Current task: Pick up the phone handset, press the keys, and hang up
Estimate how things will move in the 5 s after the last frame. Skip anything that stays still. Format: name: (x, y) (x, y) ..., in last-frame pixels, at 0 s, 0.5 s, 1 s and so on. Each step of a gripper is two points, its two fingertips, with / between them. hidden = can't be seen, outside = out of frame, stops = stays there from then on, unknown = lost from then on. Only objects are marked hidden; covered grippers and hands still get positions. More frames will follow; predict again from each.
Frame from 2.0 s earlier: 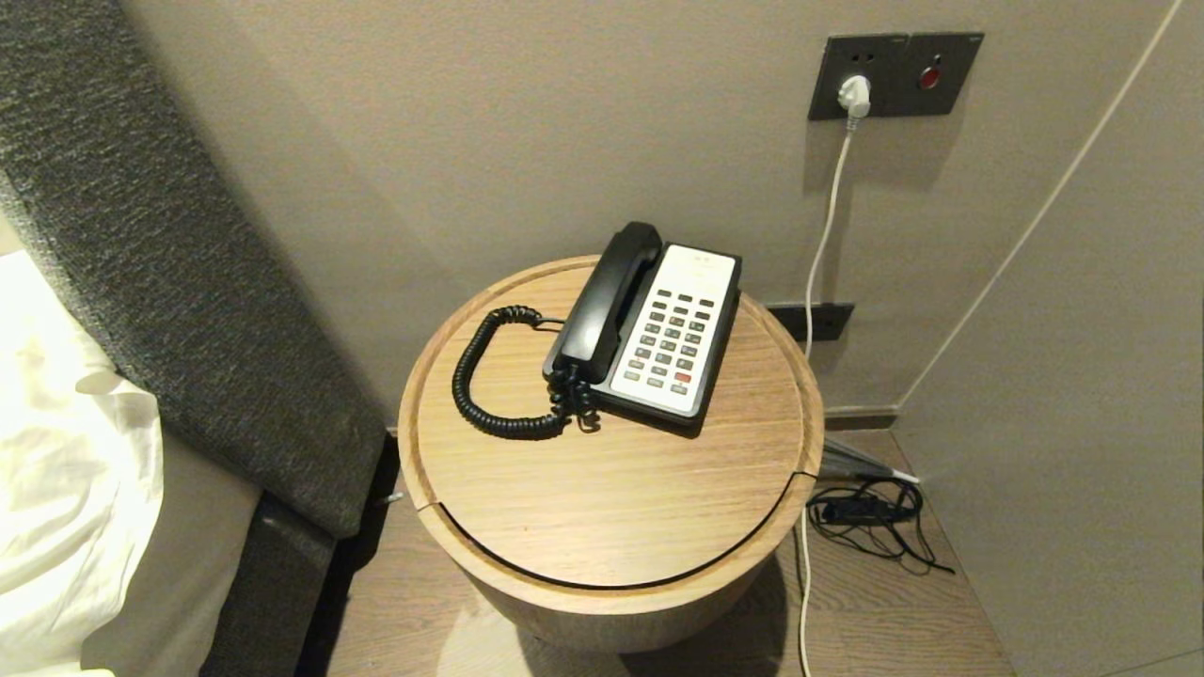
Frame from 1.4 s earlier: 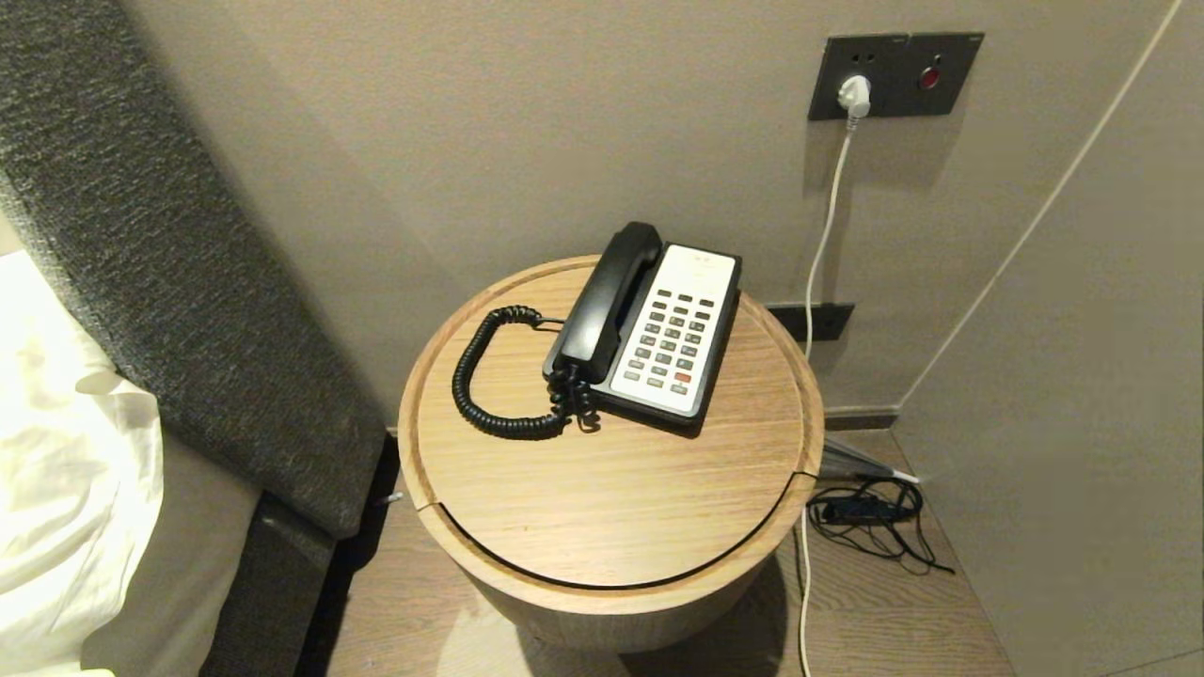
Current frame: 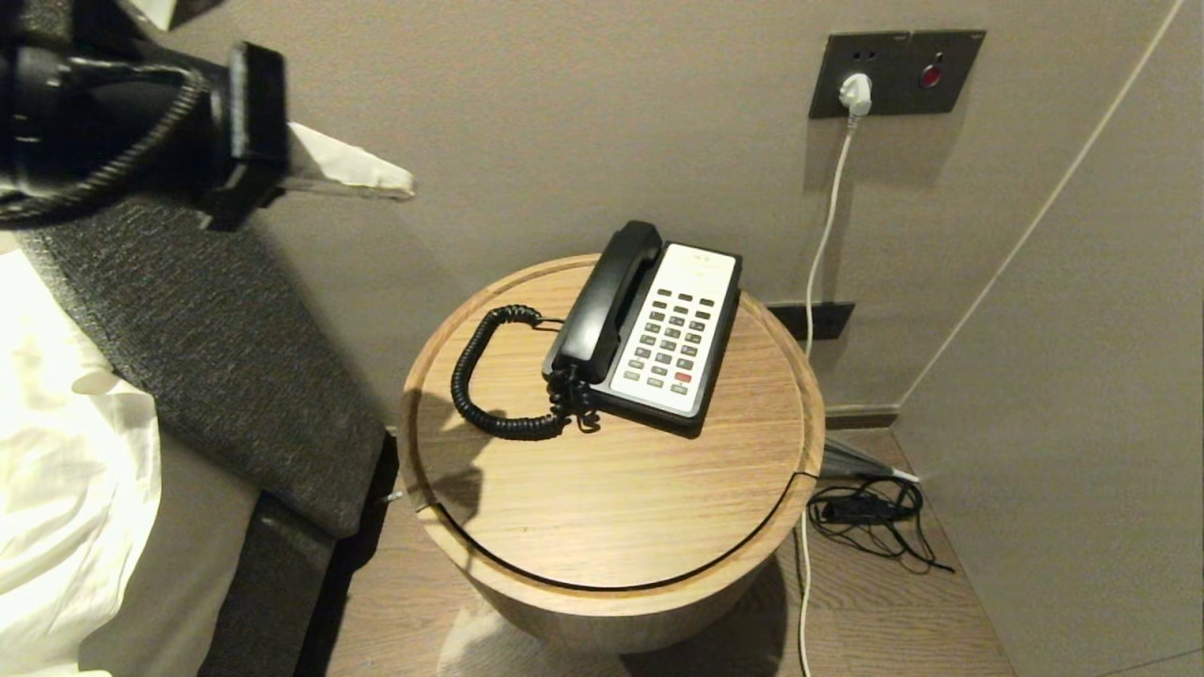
black phone handset: (606, 303) (606, 303) (606, 303) (606, 303) (606, 303) (606, 303) (606, 303) (604, 302) (600, 301) (594, 298) (580, 280)
robot's left gripper: (409, 199)/(412, 198) (519, 269)/(522, 269) (557, 291)/(561, 292) (567, 280)/(605, 289) (552, 272)/(623, 298) (564, 279)/(645, 310) (559, 282)/(642, 315) (563, 287)/(625, 312) (577, 292)/(609, 304) (576, 288)/(608, 300) (570, 271)/(604, 283)

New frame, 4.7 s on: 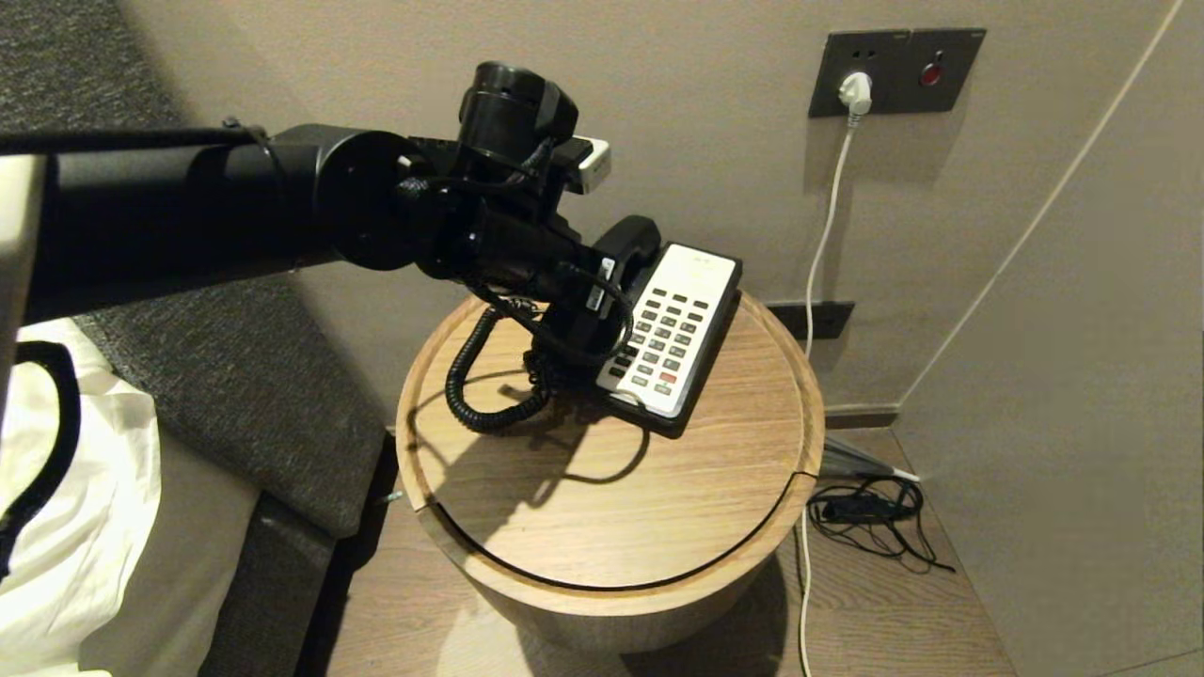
black phone handset: (591, 295) (570, 267) (549, 239) (513, 218) (493, 211) (473, 205) (451, 201) (429, 196) (425, 196) stops
robot's left gripper: (573, 281)/(606, 294) (566, 258)/(601, 270) (538, 220)/(577, 232) (494, 204)/(537, 216) (472, 196)/(515, 206) (451, 189)/(493, 197) (405, 182)/(447, 188) stops
robot's right gripper: outside outside outside outside outside (834, 329)/(835, 330) (699, 324)/(700, 325) (664, 335)/(665, 336) (667, 353)/(669, 353) (665, 333)/(666, 333) (655, 335)/(657, 336)

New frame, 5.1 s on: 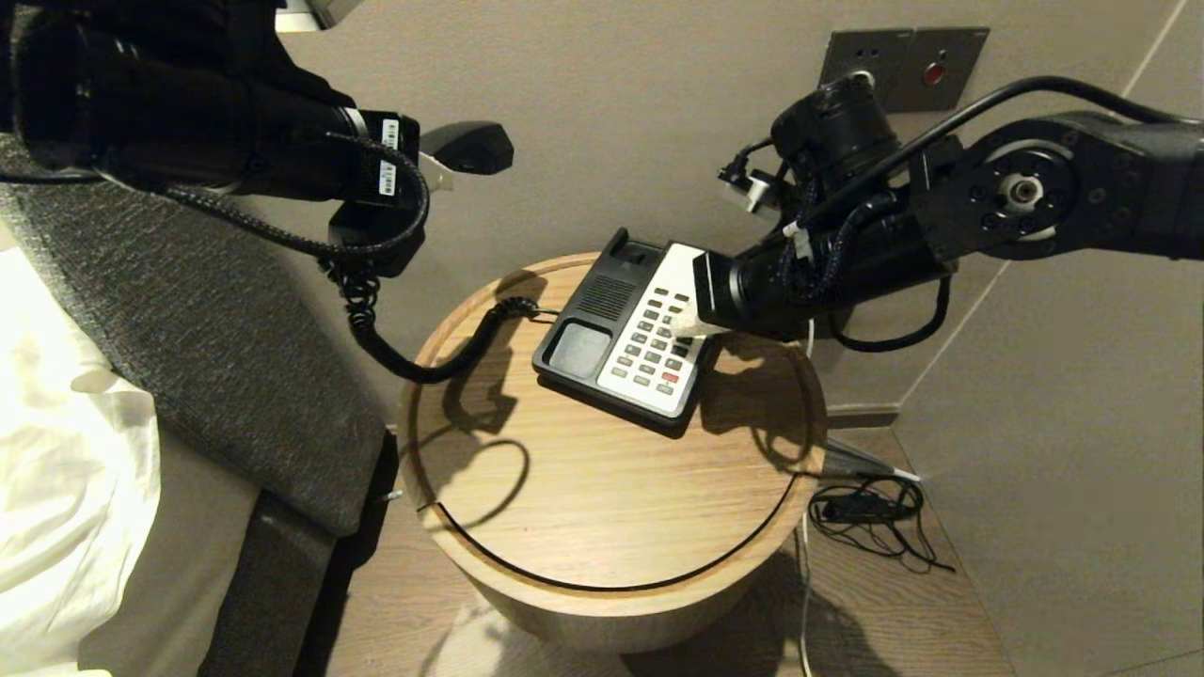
robot's right gripper: (655, 337)/(657, 338) (656, 347)/(658, 347) (662, 354)/(664, 354) (665, 332)/(667, 333) (665, 352)/(667, 352) (659, 360)/(661, 360) (660, 364)/(662, 364) (655, 365)/(657, 366) (644, 396)/(646, 396) stops

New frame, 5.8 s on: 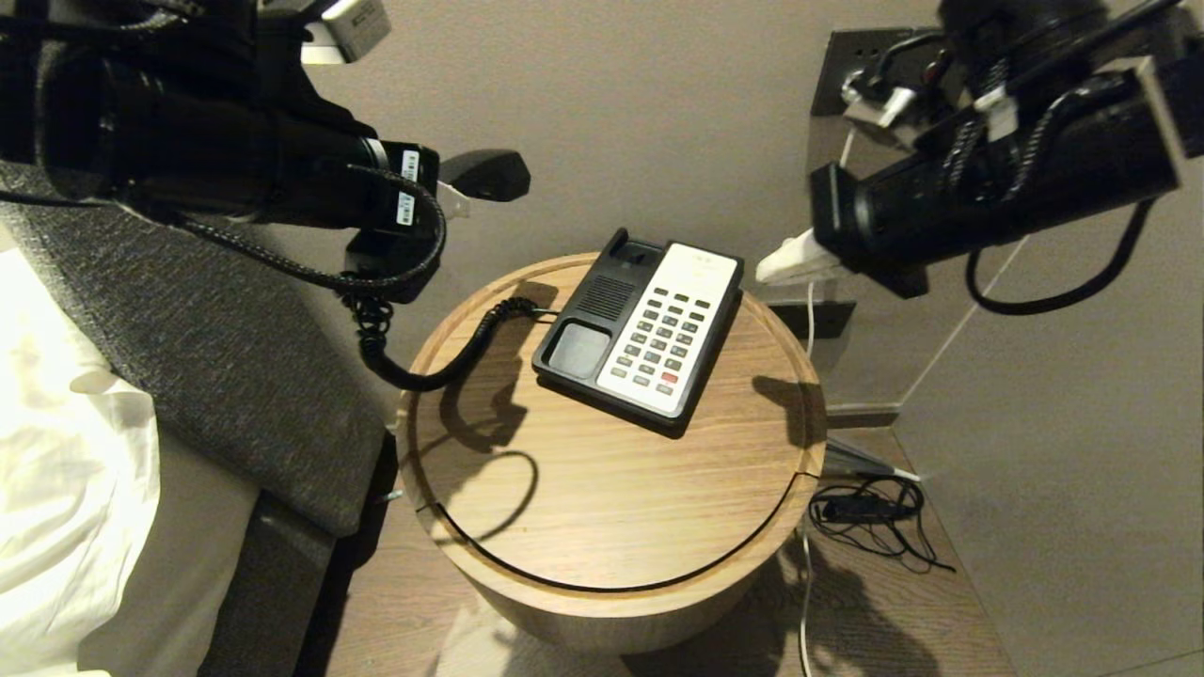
black phone handset: (436, 220) (486, 246) (535, 271) (582, 295) (588, 296) stops
robot's left gripper: (416, 208)/(457, 214) (506, 244)/(545, 255) (555, 248)/(593, 259) (567, 266)/(604, 278) (576, 266)/(612, 277) (580, 276)/(616, 287) (586, 287)/(620, 297) (577, 295)/(611, 306) (571, 297)/(605, 308) (577, 281)/(612, 291) (579, 291)/(614, 301)
robot's right gripper: (744, 281)/(746, 282) (1103, 162)/(1104, 165) outside outside stops

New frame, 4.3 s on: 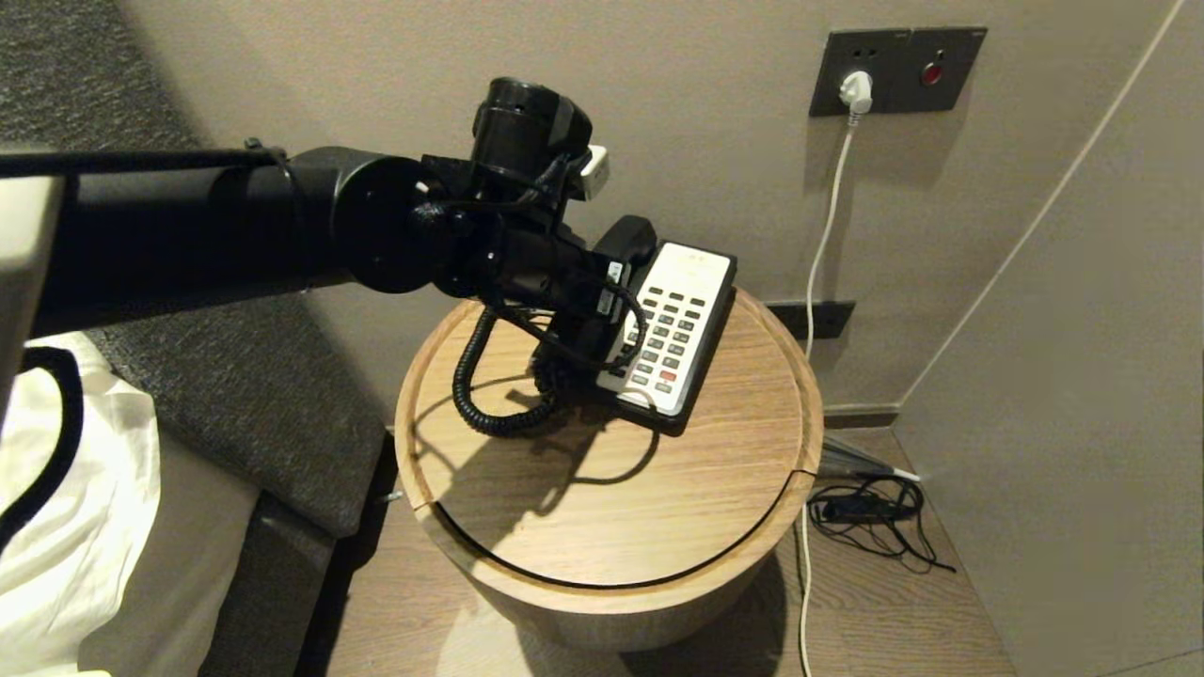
robot's left gripper: (574, 286)/(609, 296) (578, 288)/(613, 297) (581, 296)/(615, 306) (572, 294)/(630, 311) (558, 283)/(637, 303) (535, 277)/(587, 290) (461, 241)/(466, 242) (335, 224)/(340, 225) (294, 221)/(299, 222) (291, 226)/(296, 226) (290, 236)/(295, 236)
robot's right gripper: outside outside outside outside outside outside (1000, 308)/(1001, 311) (708, 357)/(710, 358) (657, 397)/(659, 397) stops

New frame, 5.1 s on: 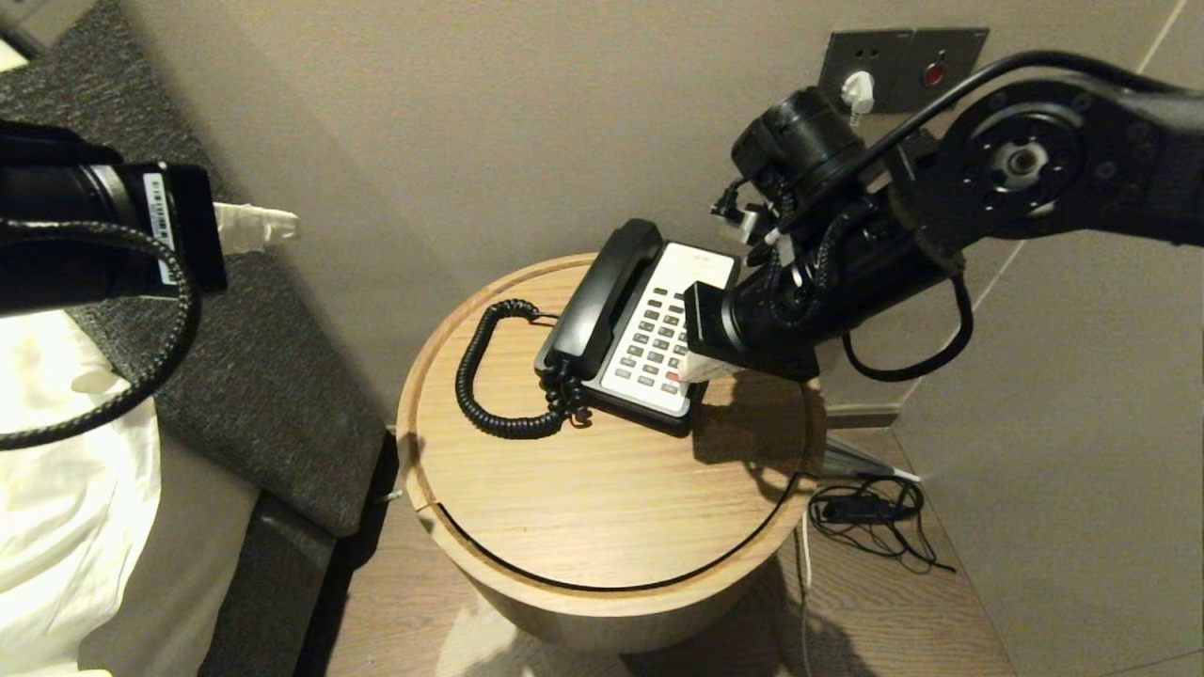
robot's left gripper: (289, 237)/(294, 237) (286, 247)/(291, 247) (288, 247)/(293, 247) (288, 248)/(293, 248) (289, 248)/(293, 248) (289, 252)/(293, 252) (281, 255)/(285, 255) (213, 332)/(218, 332) (13, 517)/(19, 518) outside outside
robot's right gripper: (661, 388)/(663, 389) (674, 368)/(676, 369) (656, 382)/(659, 383) (651, 392)/(653, 393) (648, 400)/(650, 400) (653, 399)/(655, 400) (681, 360)/(684, 361) (850, 285)/(853, 286) outside outside outside

